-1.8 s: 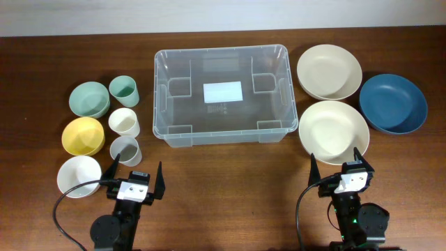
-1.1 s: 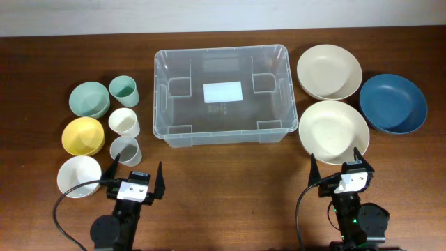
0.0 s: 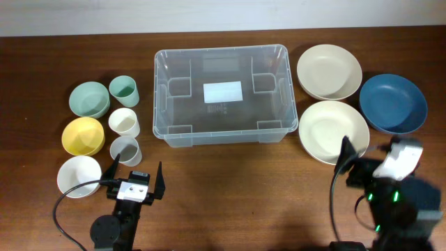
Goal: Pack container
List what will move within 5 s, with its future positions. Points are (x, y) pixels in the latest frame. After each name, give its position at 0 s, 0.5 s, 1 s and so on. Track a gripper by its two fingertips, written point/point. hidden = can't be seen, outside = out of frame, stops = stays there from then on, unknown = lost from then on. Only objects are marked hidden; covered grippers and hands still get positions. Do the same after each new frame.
robot's right gripper: (346, 137)/(389, 144) (333, 125)/(367, 141) (356, 130)/(374, 159) (346, 137)/(363, 165) (349, 137)/(366, 166) (347, 141)/(363, 168) (347, 147)/(359, 168) (350, 153)/(356, 163) (353, 158)/(353, 158) (351, 166)/(351, 166) (365, 155)/(365, 155)

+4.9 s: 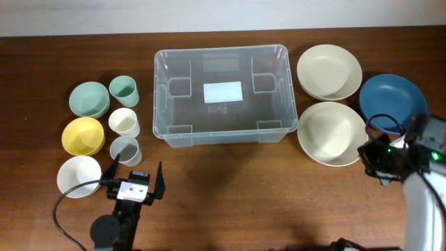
large cream bowl: (332, 134) (332, 134) (333, 134) (333, 133) (335, 129) (347, 101) (330, 75) (233, 66) (209, 63) (204, 74) (201, 81)
robot's right gripper: (362, 155)/(362, 155) (363, 152)/(372, 165) (345, 159)/(352, 172) (348, 160)/(348, 160) (350, 157)/(350, 157) (374, 143)/(374, 143) (340, 93)/(340, 93) (251, 85)/(251, 85) (236, 87)/(237, 87) (228, 93)/(228, 93) (228, 99)/(228, 99)

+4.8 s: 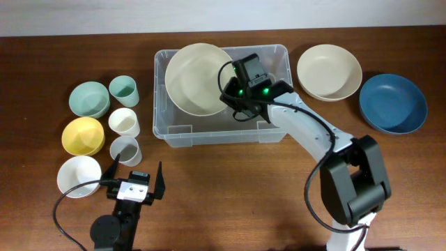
large cream bowl: (201, 79) (201, 84) (200, 92) (202, 97) stops
robot's right gripper: (228, 98)/(228, 98) (227, 102)/(227, 102) (226, 106)/(226, 107) (221, 104)/(232, 111) (216, 102)/(231, 110) (248, 67)/(278, 84) (344, 64)/(363, 93) (365, 85)/(382, 114) (409, 115)/(420, 147) (400, 116)/(413, 146) (397, 118)/(409, 147)

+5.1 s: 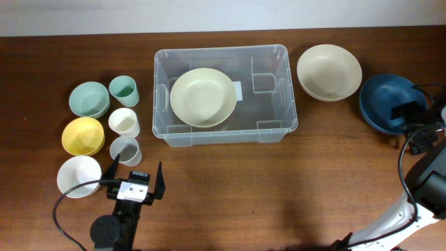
large blue bowl: (393, 104) (393, 104) (393, 104) (391, 104) (421, 91) (407, 71) (314, 73) (222, 74) (202, 81) (201, 89) (200, 94)
robot's right gripper: (394, 120)/(407, 149) (397, 121)/(406, 143) (395, 128)/(401, 140) (401, 131)/(401, 131) outside (428, 73)/(428, 73) (293, 51)/(293, 51) (237, 77)/(237, 77) (233, 86)/(233, 86) (228, 96)/(228, 96) (221, 95)/(232, 98)

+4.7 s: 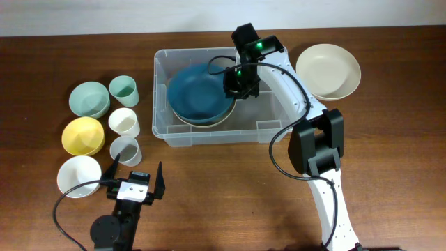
large beige bowl: (328, 72) (328, 72) (328, 72) (328, 72) (328, 72) (328, 72) (328, 72) (328, 72) (326, 72) (318, 67) (318, 44)
robot's right gripper: (226, 96)/(230, 97) (222, 95)/(231, 98) (227, 97)/(229, 98) (231, 95)/(246, 100) (261, 42)/(291, 54) (354, 49)/(379, 74) (331, 76)/(351, 99) (328, 84)/(347, 105) (336, 94)/(338, 96) (339, 94)/(339, 94) (384, 68)/(384, 68)

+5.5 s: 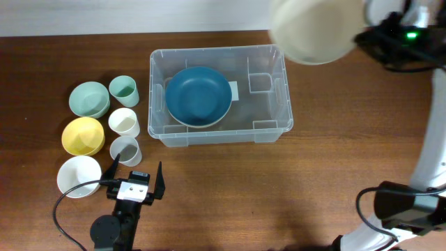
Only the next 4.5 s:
large beige bowl: (318, 21) (217, 61) (192, 81) (192, 87) (195, 90) (197, 94) stops
robot's right gripper: (352, 40)/(352, 40) (256, 59)/(256, 59) (227, 75)/(227, 75) (225, 80)/(225, 80) (224, 79)/(227, 80) (217, 77)/(238, 83) (269, 56)/(301, 66) (357, 56)/(392, 72) (370, 135)/(406, 154) (383, 152)/(417, 171)

